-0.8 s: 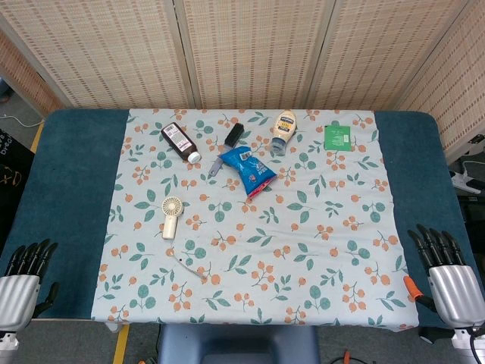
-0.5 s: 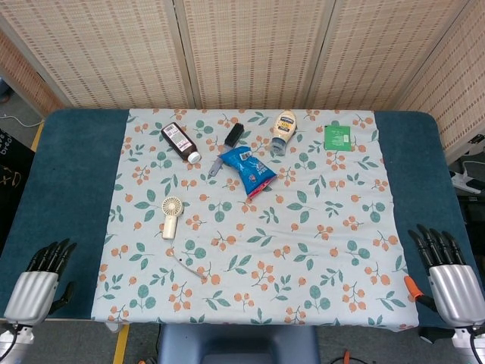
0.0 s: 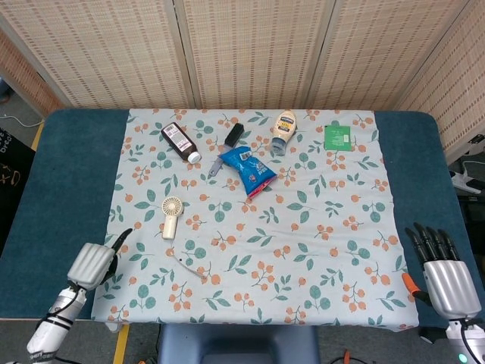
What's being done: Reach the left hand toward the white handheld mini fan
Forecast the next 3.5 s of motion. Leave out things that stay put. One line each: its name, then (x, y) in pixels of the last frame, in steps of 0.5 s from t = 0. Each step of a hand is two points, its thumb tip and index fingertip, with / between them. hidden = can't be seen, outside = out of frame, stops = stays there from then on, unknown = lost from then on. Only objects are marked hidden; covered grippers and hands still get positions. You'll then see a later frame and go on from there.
left robot hand: (116, 256)/(131, 229) (134, 245)/(149, 220) (149, 239)/(164, 215) (155, 239)/(171, 216) (154, 241)/(171, 217) (153, 242)/(170, 217) (149, 233)/(164, 207) (69, 293)/(58, 246)
right robot hand: (404, 275)/(406, 229) (405, 272)/(408, 227) (406, 270)/(410, 226) (408, 270)/(412, 225) (408, 270)/(412, 224) (408, 270)/(412, 224) (406, 272)/(410, 227) (398, 282)/(399, 237)

